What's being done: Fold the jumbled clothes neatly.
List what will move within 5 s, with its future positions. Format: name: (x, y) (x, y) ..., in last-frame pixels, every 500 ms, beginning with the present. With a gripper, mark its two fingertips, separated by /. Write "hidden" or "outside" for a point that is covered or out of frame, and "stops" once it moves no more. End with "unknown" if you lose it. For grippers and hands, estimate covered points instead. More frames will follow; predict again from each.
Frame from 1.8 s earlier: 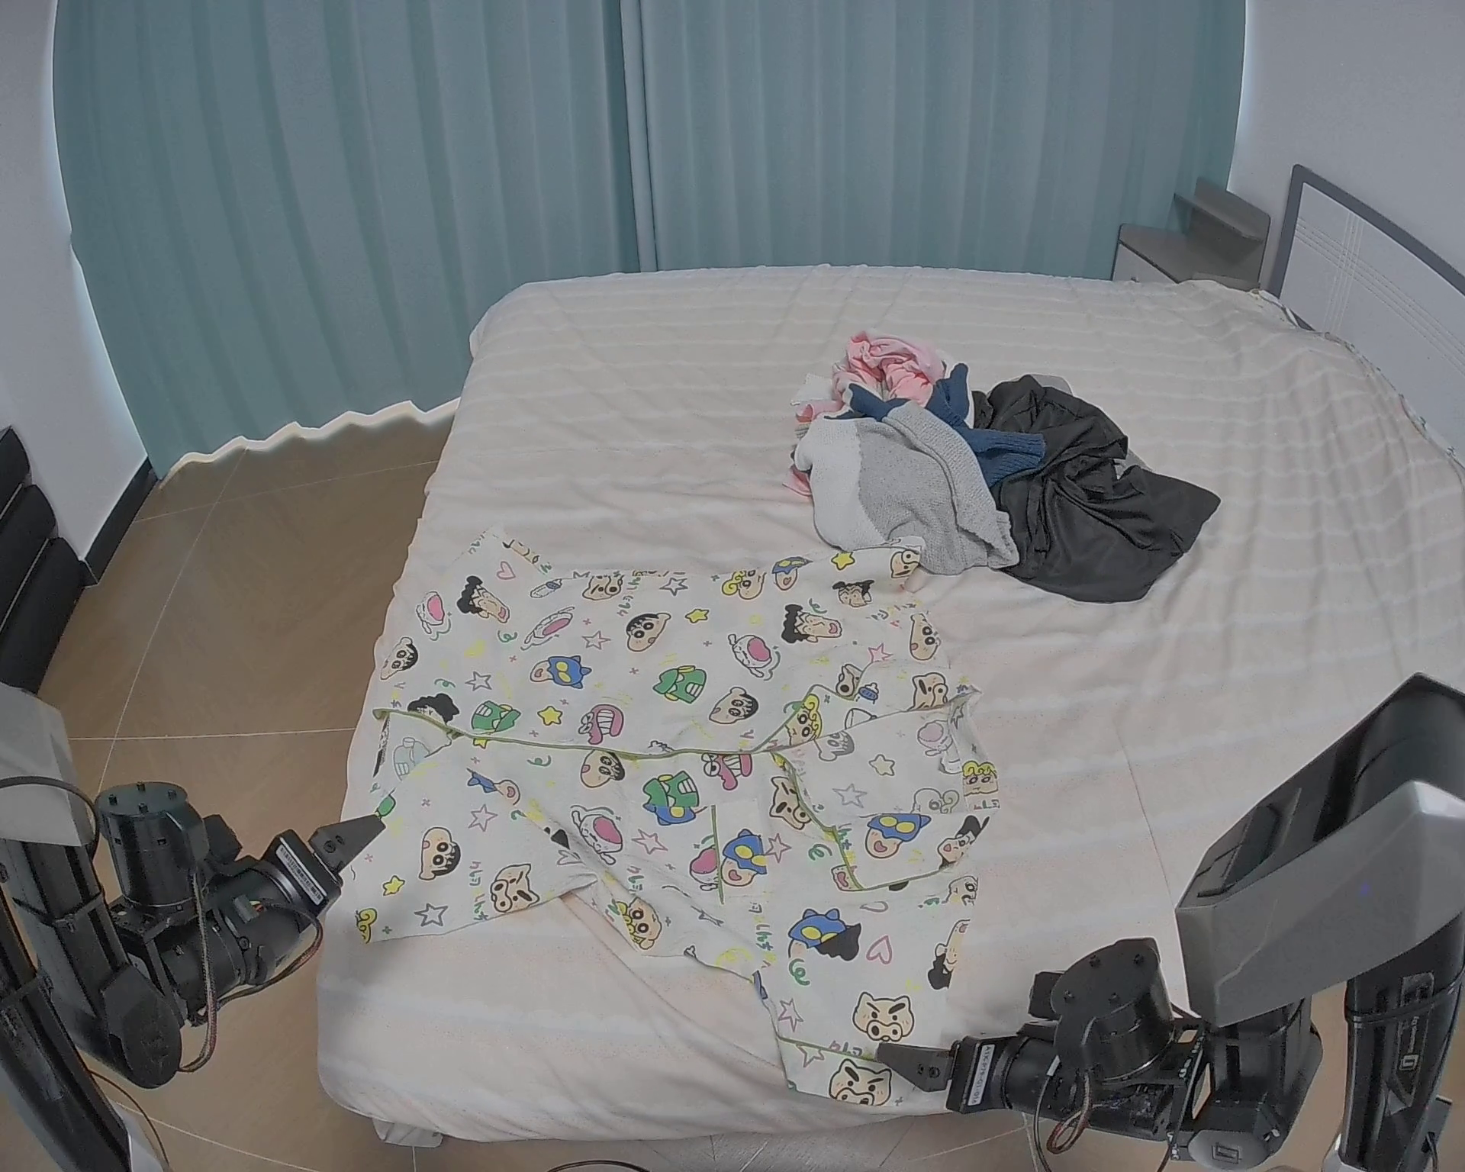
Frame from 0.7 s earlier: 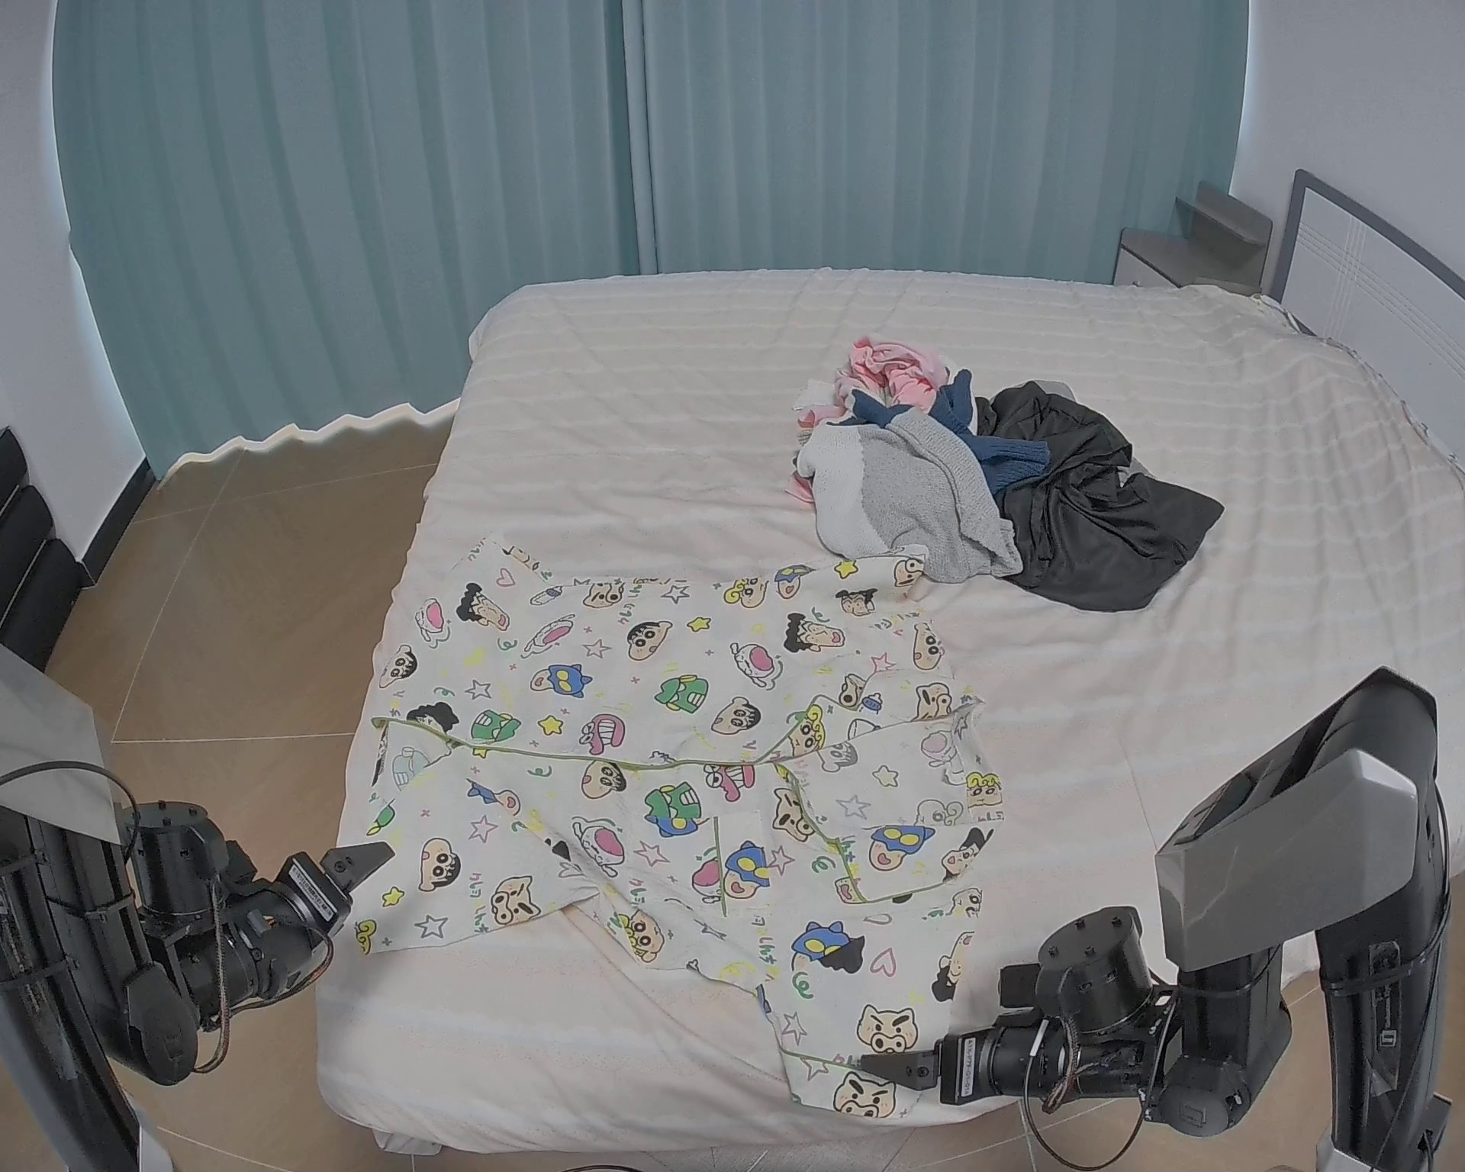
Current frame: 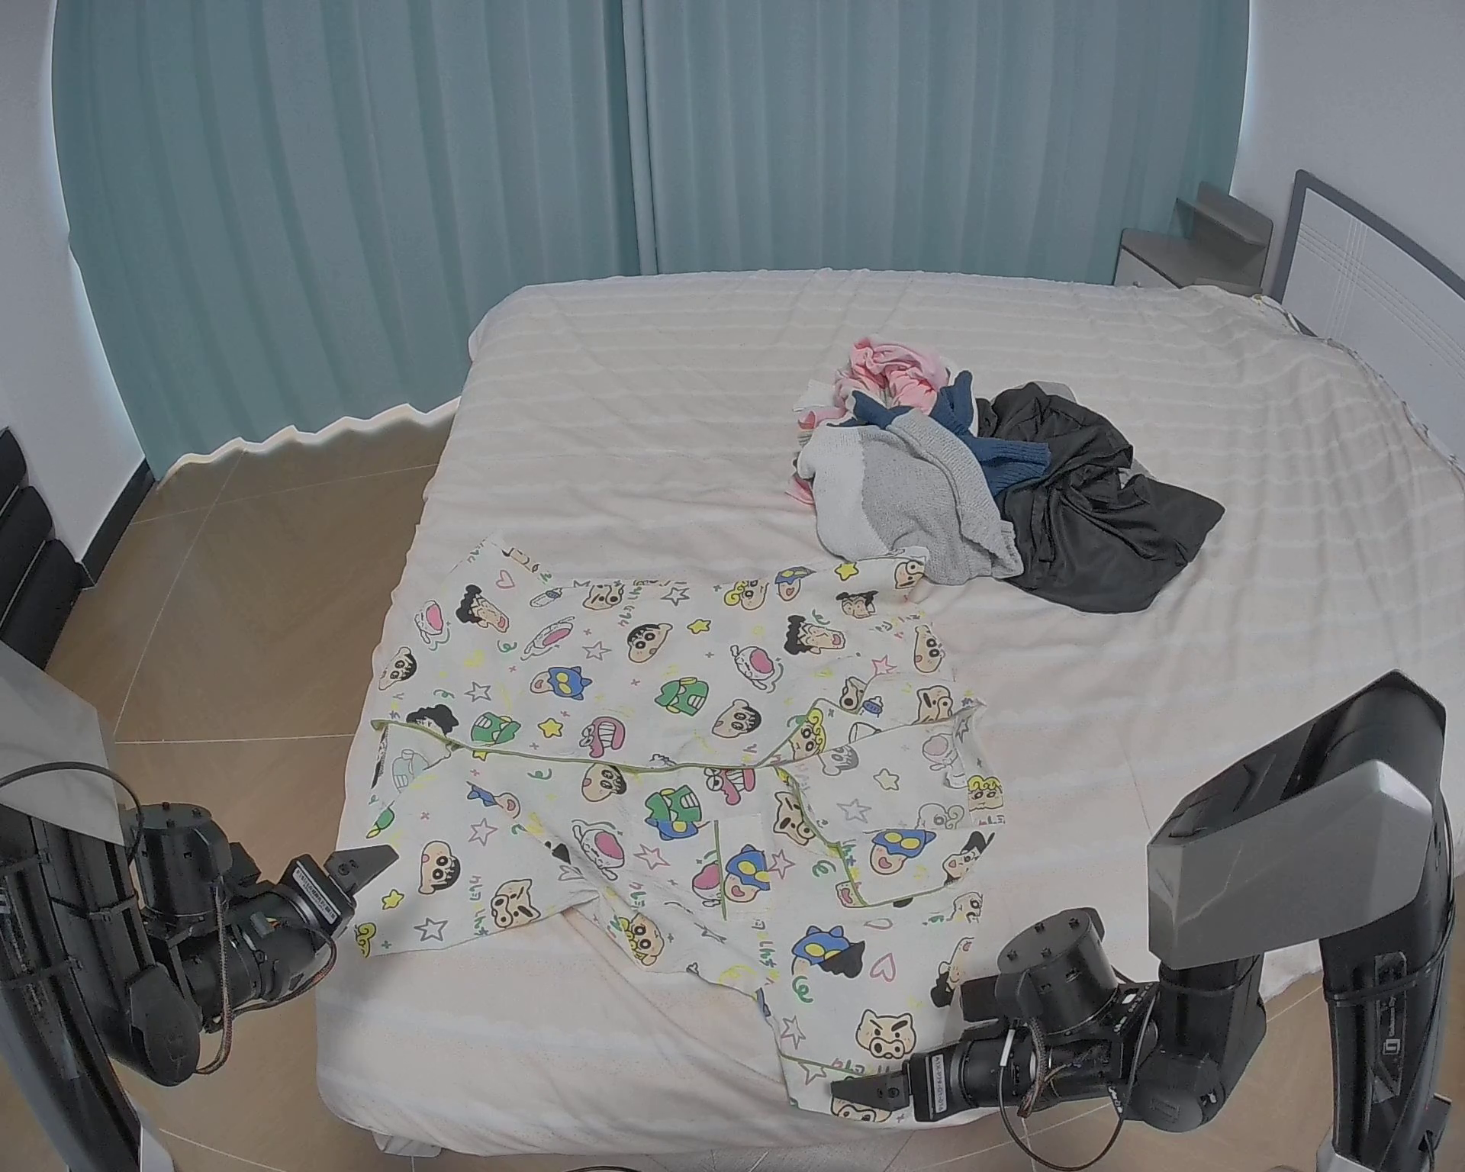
white cartoon-print pajama shirt: (691, 783) (691, 783) (694, 784) (697, 784) (700, 785) (700, 795) (700, 805) (700, 817) (699, 841) (698, 865) (696, 877)
robot's left gripper: (338, 921)/(385, 853) (337, 917)/(384, 850) (338, 928)/(389, 864) (358, 979)/(419, 921) (363, 973)/(427, 916) (370, 948)/(427, 896) (386, 940)/(389, 937) (363, 967)/(366, 964) (357, 1015)/(360, 1013) (354, 1049)/(358, 1047) (346, 1059)/(350, 1058)
robot's right gripper: (832, 1075)/(921, 1050) (841, 1072)/(898, 1057) (896, 1072)/(900, 1070) (946, 1063)/(950, 1062) (970, 1049)/(974, 1048) (978, 1050)/(982, 1049) (981, 1052)/(985, 1051) (1000, 1072)/(1004, 1071) (1005, 1084)/(1009, 1082) (1020, 1119)/(1024, 1117) (1022, 1127)/(1026, 1125)

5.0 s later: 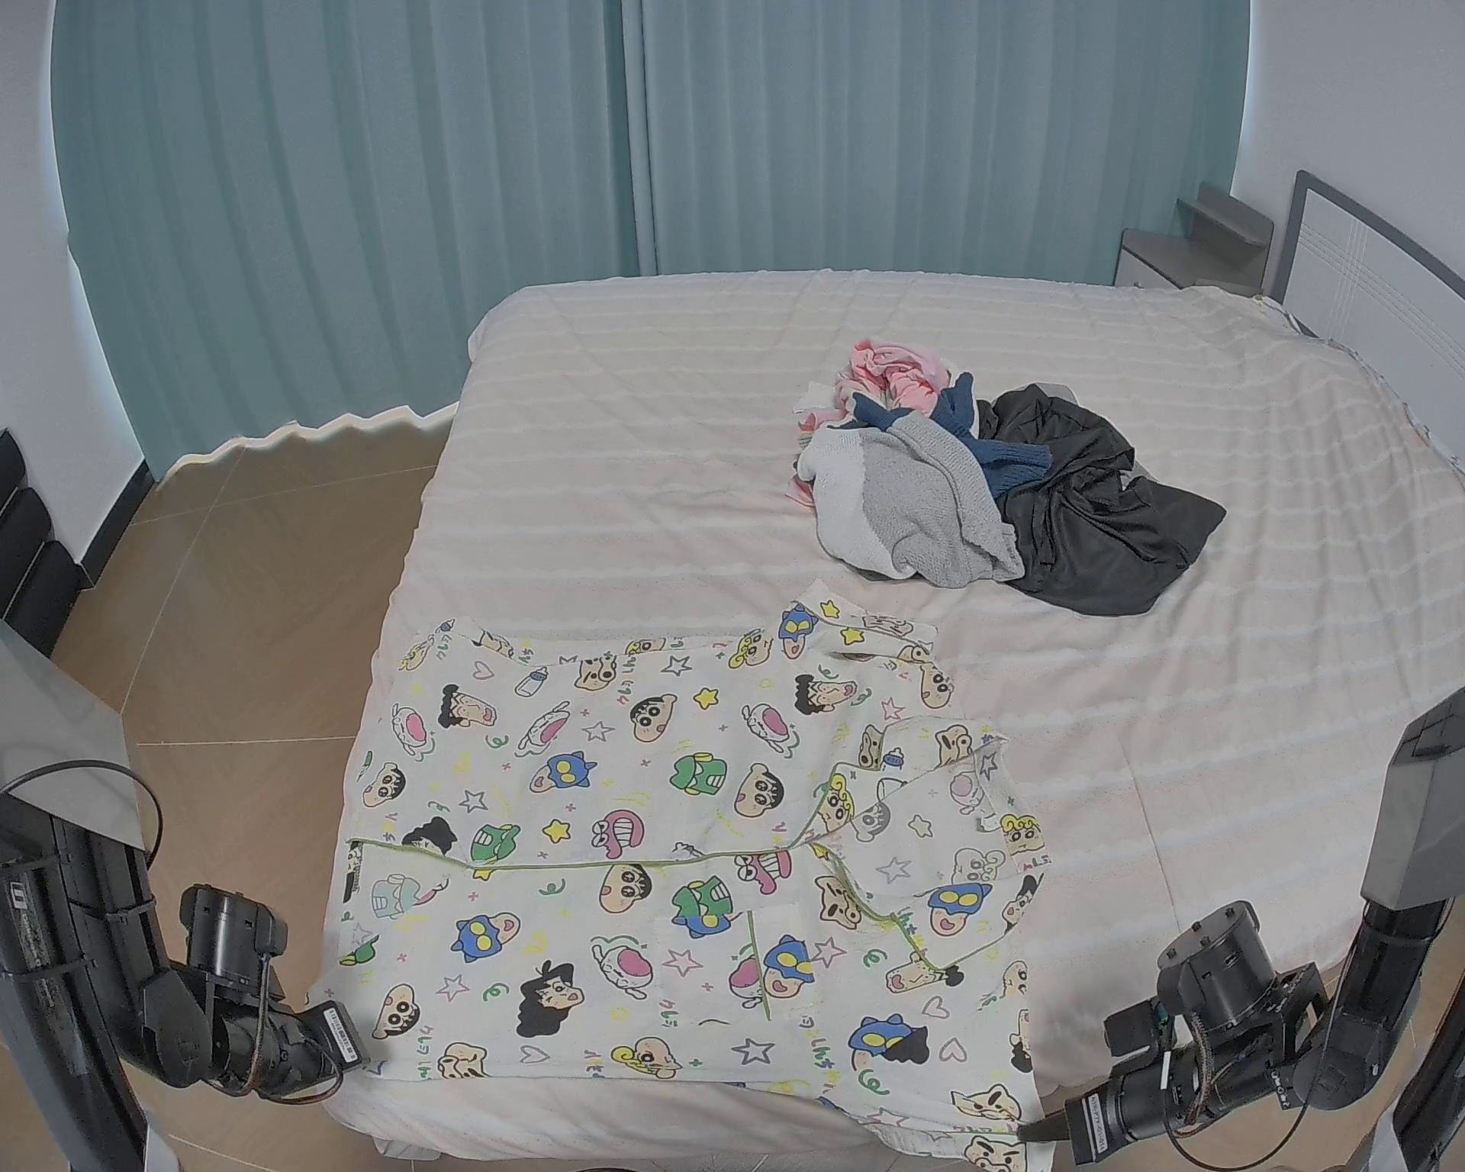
white cartoon-print pajama shirt: (696, 877) (694, 855) (691, 819) (688, 806) (686, 793) stops
robot's left gripper: (346, 1059)/(350, 1058) (343, 973)/(347, 971) (351, 856)/(355, 854) (367, 790)/(370, 788) (384, 775)/(387, 773) (389, 776)/(397, 769) (346, 770)/(404, 711) (314, 743)/(343, 651) (330, 797)/(346, 698) (338, 825)/(361, 736) (341, 834)/(364, 745)
robot's right gripper: (1022, 1127)/(1026, 1125) (1015, 1067)/(1019, 1066) (997, 959)/(1000, 959) (991, 876)/(994, 877) (975, 825)/(979, 826) (964, 829)/(974, 831) (956, 789)/(1028, 819) (901, 795)/(973, 855) (880, 838)/(951, 904) (877, 816)/(942, 891) (863, 810)/(927, 888)

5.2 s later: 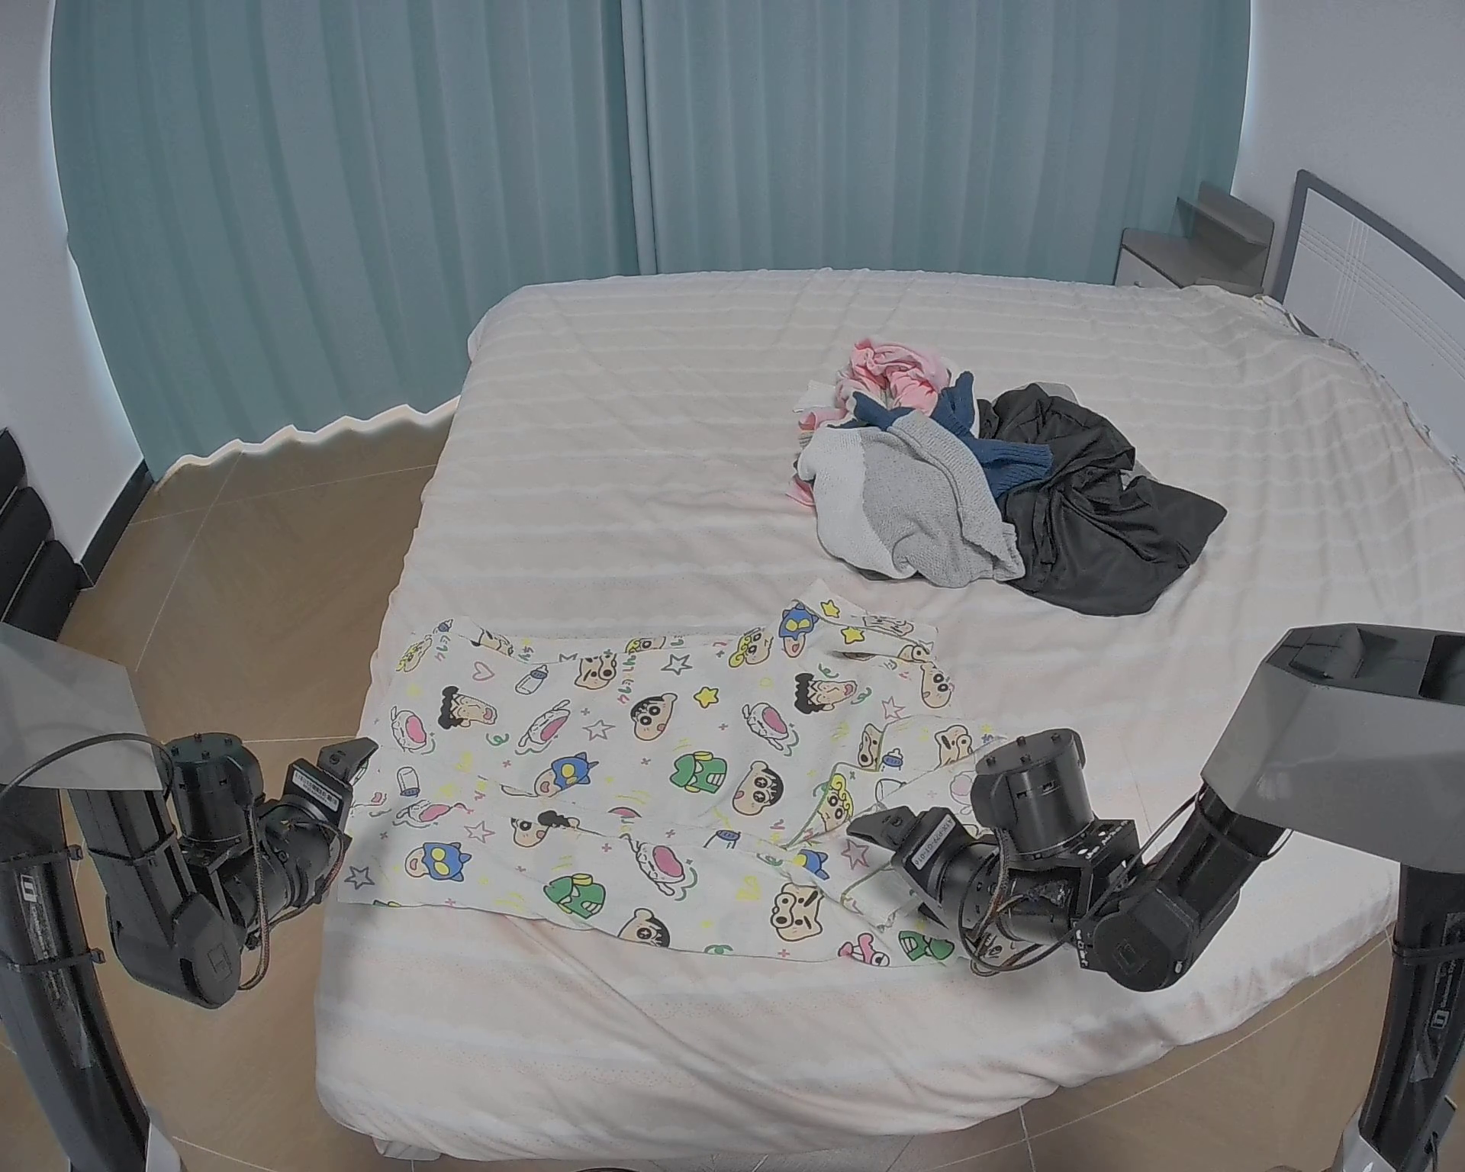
robot's right gripper: (853, 817)/(919, 894) (862, 829)/(903, 877) (884, 854)/(887, 857) (872, 838)/(876, 841) (865, 872)/(869, 875) (870, 916)/(874, 919) (835, 904)/(904, 960) (844, 848)/(948, 884) (916, 834)/(1001, 847) (888, 854)/(970, 862) (924, 869)/(936, 870)

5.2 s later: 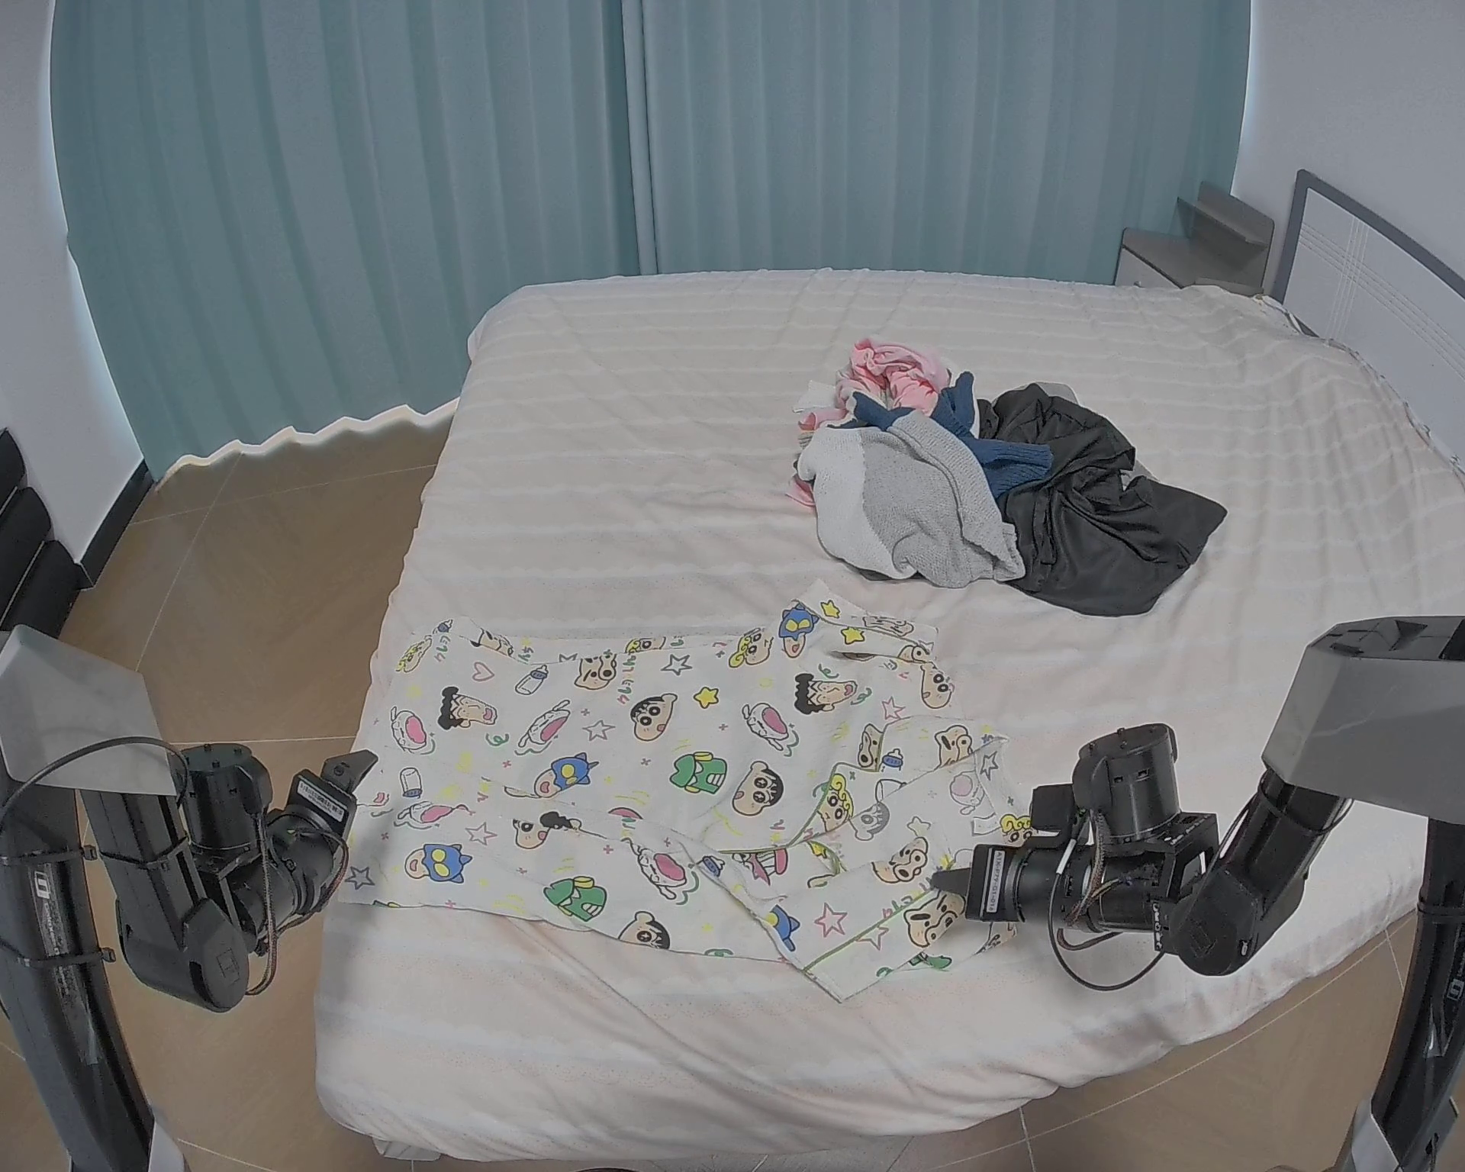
robot's right gripper: (934, 868)/(938, 868) (947, 869)/(959, 869) (890, 886)/(975, 893) (884, 886)/(969, 895) (886, 872)/(971, 882) (883, 893)/(969, 901) (928, 914)/(945, 916) (949, 946)/(953, 946) (941, 970)/(945, 970) (904, 939)/(990, 951) (857, 881)/(951, 877)

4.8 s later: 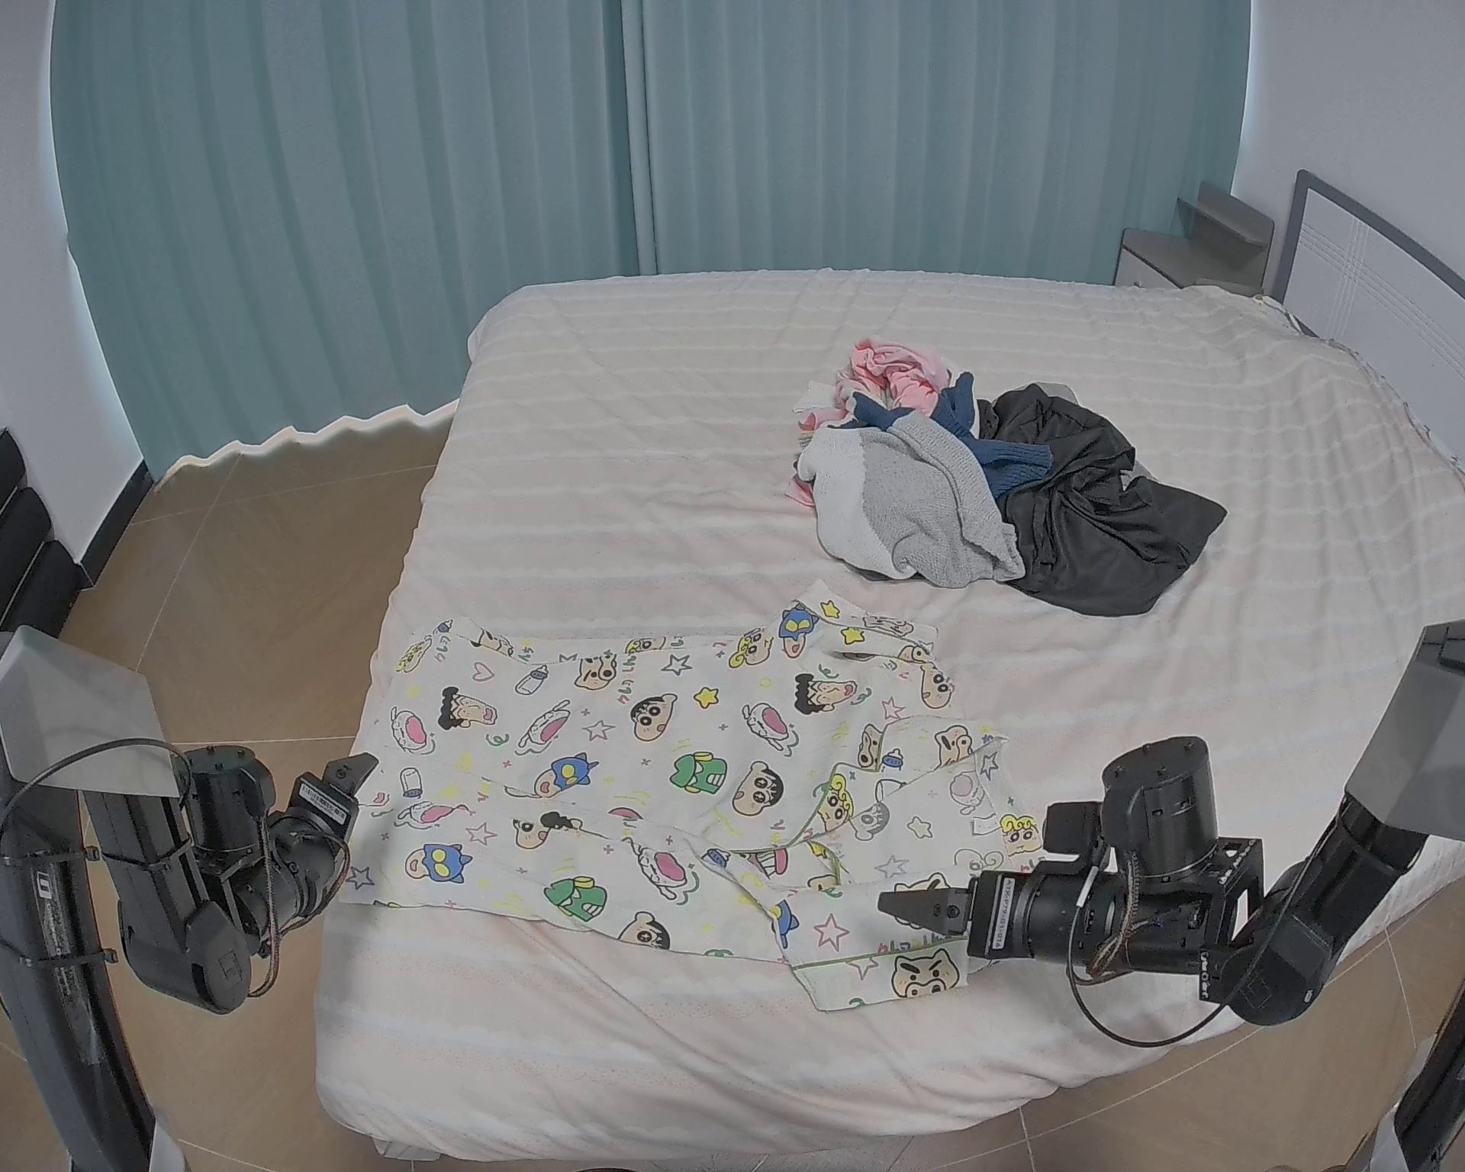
robot's left gripper: (337, 846)/(365, 761) (359, 870)/(409, 802) (372, 916)/(428, 852) (371, 914)/(420, 843) (380, 871)/(408, 829) (377, 849)/(380, 845) (374, 843)/(376, 839) (374, 843)/(377, 839) (375, 846)/(378, 842) (374, 879)/(377, 876) (362, 909)/(365, 906)
robot's right gripper: (883, 888)/(973, 894) (849, 852)/(948, 853) (899, 871)/(987, 911) (937, 909)/(1018, 962) (943, 942)/(1023, 993) (931, 922)/(1008, 973) (921, 929)/(1001, 973) (909, 912)/(991, 951) (945, 916)/(951, 918) (954, 925)/(959, 927) (977, 933)/(982, 935)

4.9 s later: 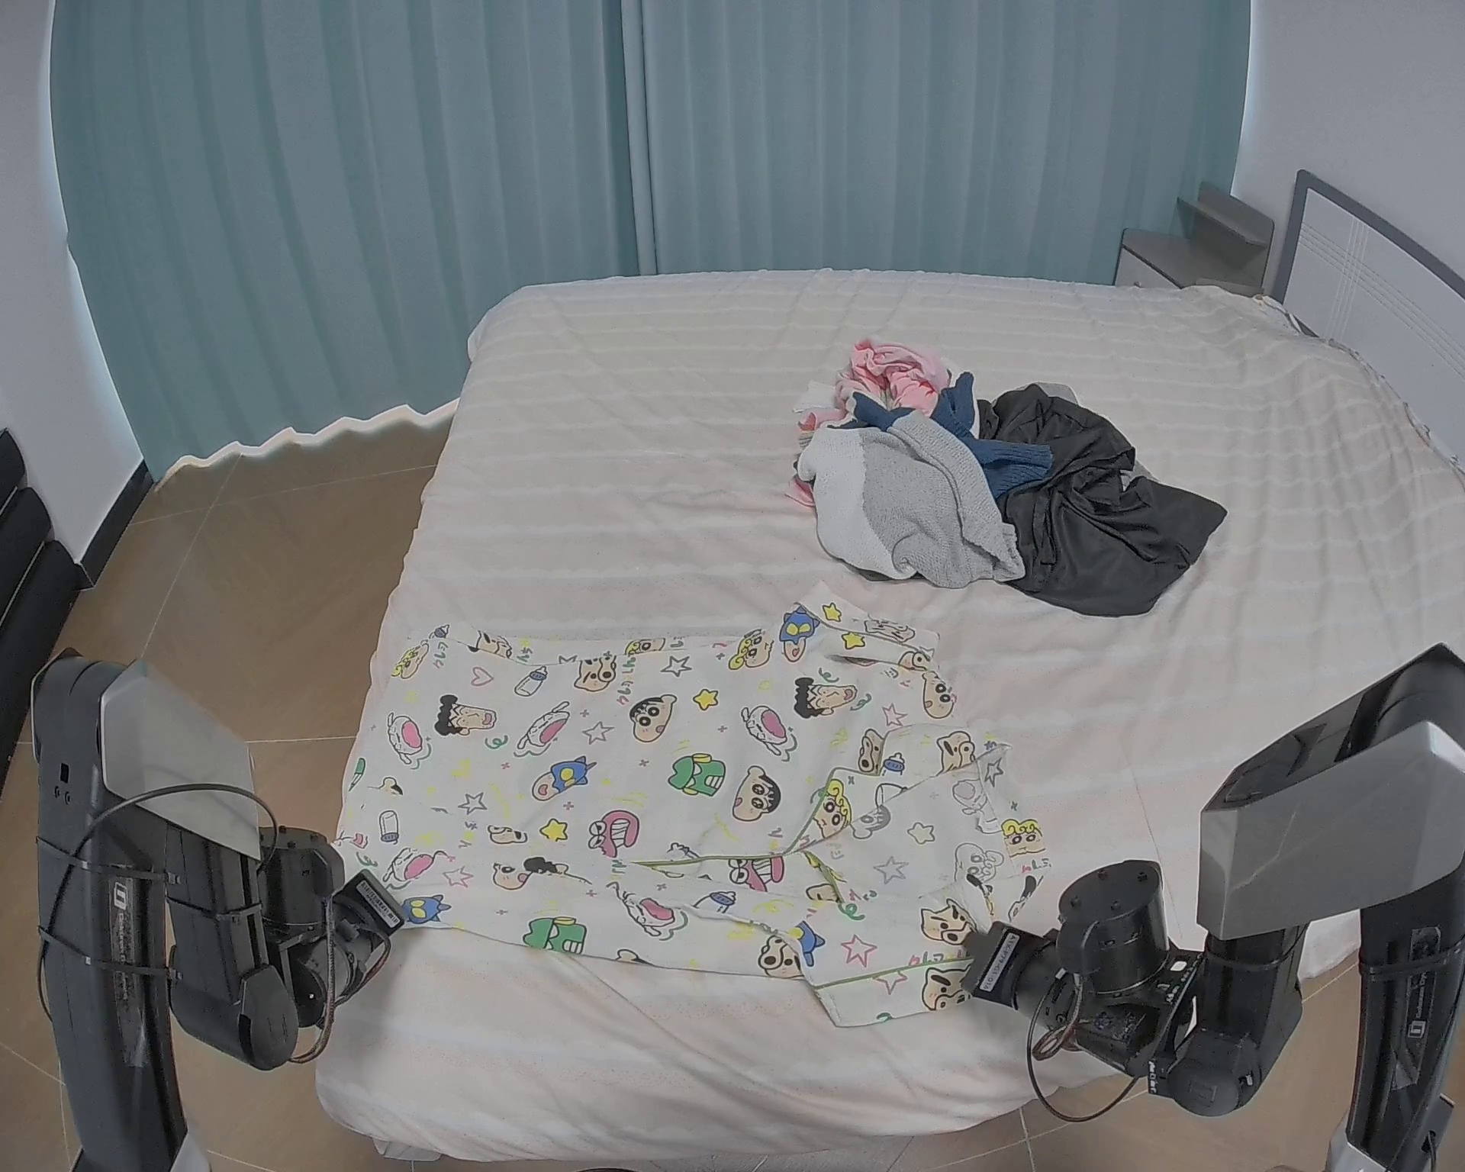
white cartoon-print pajama shirt: (694, 806) (696, 822) (698, 832) (698, 836) (698, 839) (700, 874) (702, 916) stops
robot's left gripper: (365, 901)/(368, 898) (353, 946)/(357, 943) (356, 975)/(360, 972) (316, 967)/(382, 913) (298, 851)/(361, 790) (297, 799)/(359, 735) (321, 758)/(400, 736) (356, 722)/(427, 706) (358, 731)/(428, 724) (366, 736)/(434, 721) (393, 721)/(397, 720)
robot's right gripper: (973, 929)/(978, 931) (989, 953)/(995, 954) (995, 972)/(1001, 973) (966, 955)/(1050, 981) (1005, 887)/(1081, 922) (1007, 862)/(1083, 898) (996, 857)/(1072, 893) (993, 862)/(1071, 896) (989, 872)/(1068, 905) (988, 874)/(1063, 910) (984, 805)/(1058, 842)

